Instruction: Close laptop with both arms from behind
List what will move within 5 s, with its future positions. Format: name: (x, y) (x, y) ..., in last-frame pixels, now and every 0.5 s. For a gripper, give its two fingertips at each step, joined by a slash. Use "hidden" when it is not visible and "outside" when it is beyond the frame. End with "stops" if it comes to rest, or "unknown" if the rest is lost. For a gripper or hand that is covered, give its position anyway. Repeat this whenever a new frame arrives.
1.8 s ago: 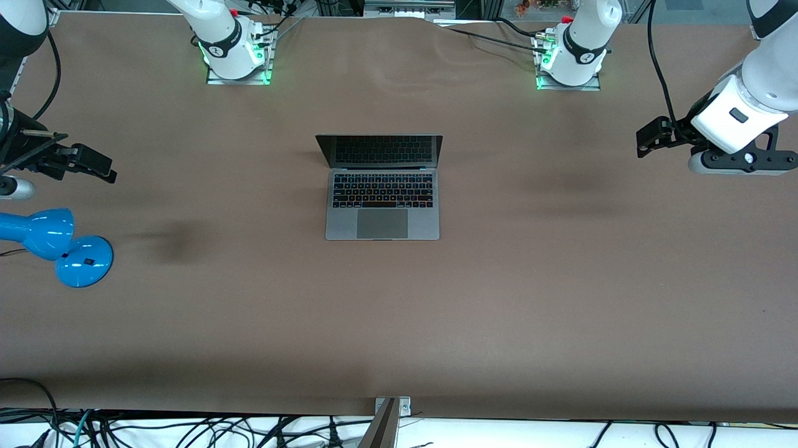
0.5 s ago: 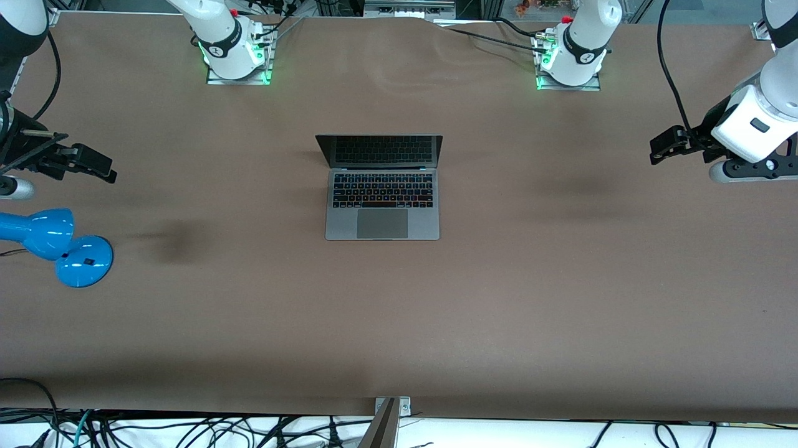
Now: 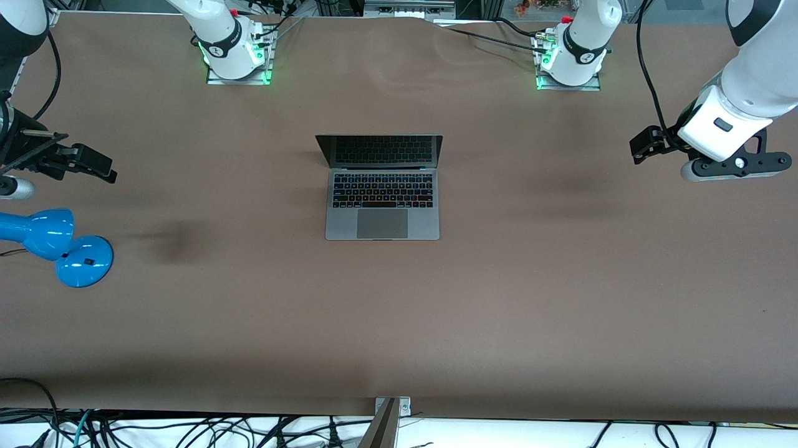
robot's left gripper: (637, 159)/(688, 155) (632, 162)/(682, 158) (608, 155)/(657, 154) (583, 120)/(634, 121) (508, 92)/(555, 92) (451, 89)/(491, 84) (437, 105)/(455, 102) (434, 116)/(434, 116) (429, 135)/(429, 135) (430, 144)/(430, 144) (430, 156)/(431, 155)
robot's right gripper: (65, 176)/(112, 179) (65, 176)/(112, 179) (66, 176)/(113, 179) (104, 168)/(151, 167) (179, 145)/(224, 136) (229, 134)/(269, 125) (294, 119)/(327, 119) (323, 111)/(326, 111) (336, 109)/(336, 109) (336, 124)/(336, 124) (338, 151)/(338, 151)

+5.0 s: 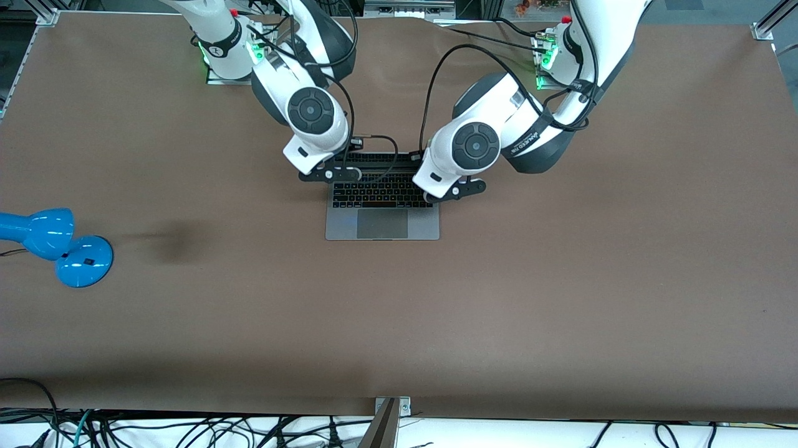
robot's left gripper: (430, 155)/(431, 155) (431, 176)/(431, 176) (430, 200)/(431, 200) (436, 199)/(437, 199) (437, 208)/(438, 208) (436, 219)/(440, 218) (434, 222)/(442, 219) (444, 218)/(476, 208) (490, 174)/(533, 169) (527, 143)/(576, 139) (608, 114)/(659, 114)
robot's right gripper: (338, 151)/(338, 151) (339, 174)/(339, 174) (338, 195)/(339, 195) (339, 215)/(339, 215) (343, 222)/(343, 222) (342, 223)/(344, 223) (313, 230)/(338, 229) (261, 225)/(299, 228) (199, 224)/(240, 228) (102, 207)/(148, 208) (55, 144)/(106, 147)

